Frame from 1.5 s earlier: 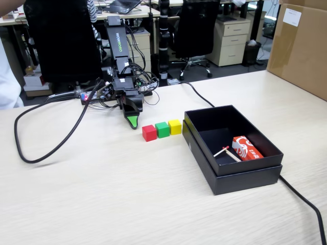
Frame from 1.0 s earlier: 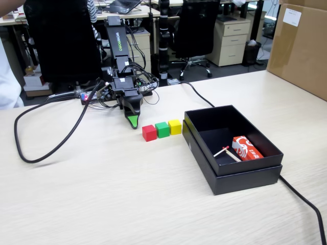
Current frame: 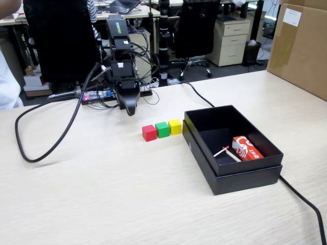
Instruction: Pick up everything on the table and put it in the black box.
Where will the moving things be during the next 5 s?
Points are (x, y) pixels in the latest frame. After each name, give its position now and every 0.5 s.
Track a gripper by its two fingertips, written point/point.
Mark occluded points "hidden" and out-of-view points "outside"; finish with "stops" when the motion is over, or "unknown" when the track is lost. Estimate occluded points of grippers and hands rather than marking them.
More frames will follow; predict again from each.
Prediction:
red cube: (149, 133) (149, 133) (149, 133) (149, 133) (149, 133) (155, 122) (187, 99) (214, 129) (219, 141) stops
black robot gripper: (130, 113)/(131, 115) (136, 119)/(139, 125) (142, 124)/(146, 135) (145, 129)/(150, 143) (146, 133)/(150, 147) (152, 123)/(155, 131) (182, 102)/(192, 104) (210, 128)/(222, 130) (209, 131)/(230, 134) (192, 92)/(213, 81) (165, 106)/(179, 109)

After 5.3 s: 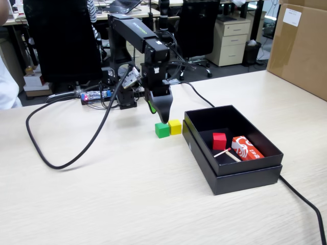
green cube: (162, 130) (162, 130) (162, 129) (165, 118) (176, 115) (190, 122) (204, 130) (203, 135) (202, 139) stops
black robot gripper: (154, 113)/(165, 124) (155, 122)/(166, 135) (158, 128)/(165, 138) (161, 120)/(166, 126) (171, 118)/(179, 121) (186, 123)/(197, 126) (200, 129)/(215, 131) (184, 116)/(198, 119) (168, 104)/(181, 107) (163, 113)/(176, 123) (164, 121)/(176, 134)

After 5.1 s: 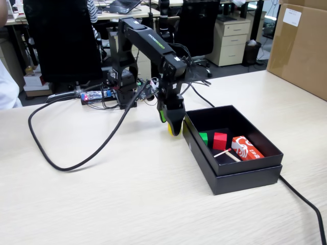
yellow cube: (175, 127) (175, 127) (174, 127) (181, 125) (198, 121) (210, 119) (208, 124) (205, 129) stops
black robot gripper: (164, 122)/(176, 136) (166, 124)/(174, 136) (168, 126)/(173, 135) (176, 127)/(180, 134) (191, 124)/(198, 130) (202, 119)/(212, 122) (195, 103)/(209, 97) (187, 86)/(206, 71) (168, 94)/(182, 79) (147, 109)/(153, 95) (138, 122)/(140, 108)

